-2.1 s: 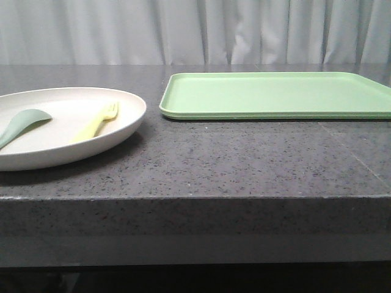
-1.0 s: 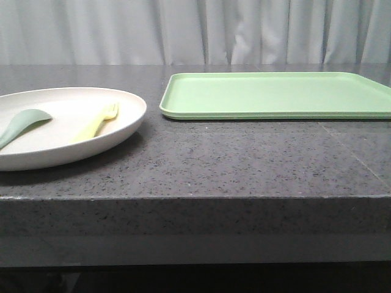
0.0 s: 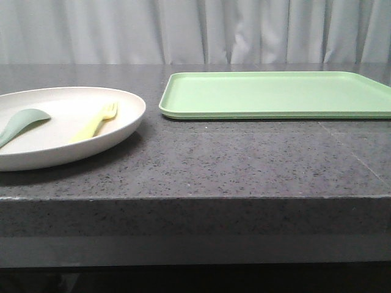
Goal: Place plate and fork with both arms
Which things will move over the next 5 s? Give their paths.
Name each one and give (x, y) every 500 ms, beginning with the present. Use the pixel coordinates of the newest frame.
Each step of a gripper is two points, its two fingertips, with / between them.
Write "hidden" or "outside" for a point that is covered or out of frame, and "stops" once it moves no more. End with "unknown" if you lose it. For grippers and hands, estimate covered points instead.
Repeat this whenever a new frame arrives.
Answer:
cream plate: (57, 127) (57, 127) (57, 127) (57, 127) (57, 127) (57, 127) (56, 128) (51, 125) (66, 57) (192, 42) (265, 54)
yellow fork: (95, 123) (95, 123) (95, 123) (95, 123) (95, 123) (95, 123) (92, 124) (85, 121) (112, 57) (235, 42) (299, 56)
grey-green spoon: (21, 126) (21, 126) (21, 126) (21, 126) (21, 126) (21, 126) (20, 125) (15, 120) (33, 55) (161, 40) (234, 54)
robot's left gripper: outside outside outside outside outside outside outside outside outside (121, 27)/(123, 26) (212, 56)/(213, 55)

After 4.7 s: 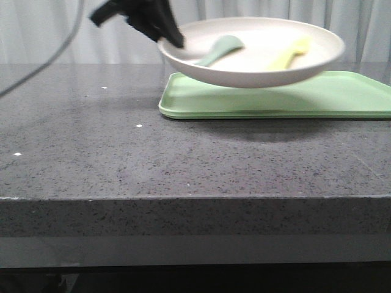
cream plate: (252, 52) (273, 55) (285, 58) (285, 62) (283, 79) (282, 86) stops
yellow fork: (290, 54) (306, 58) (314, 61) (313, 67) (310, 81) (309, 87) stops
grey-green spoon: (219, 51) (243, 56) (257, 60) (256, 63) (255, 78) (255, 85) stops
robot's left gripper: (174, 43)/(175, 42) (212, 61)/(213, 60) (212, 59)/(213, 58) (211, 61)/(212, 60) (207, 61)/(216, 56) (207, 13)/(222, 4) outside outside outside outside outside

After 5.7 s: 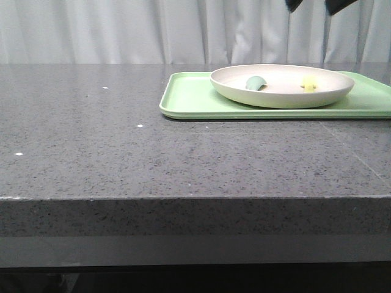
yellow fork: (309, 87) (309, 87) (309, 87) (305, 86) (308, 82) (311, 56) (333, 63) (360, 78) (375, 89) (372, 93) (370, 98)
robot's right gripper: outside/(336, 3) (293, 62)/(324, 64) (299, 81)/(330, 84) (304, 85)/(314, 87) (305, 80)/(315, 81) (311, 45)/(316, 46) (332, 43)/(337, 43) (384, 60)/(390, 60) (377, 84)/(390, 84) outside outside

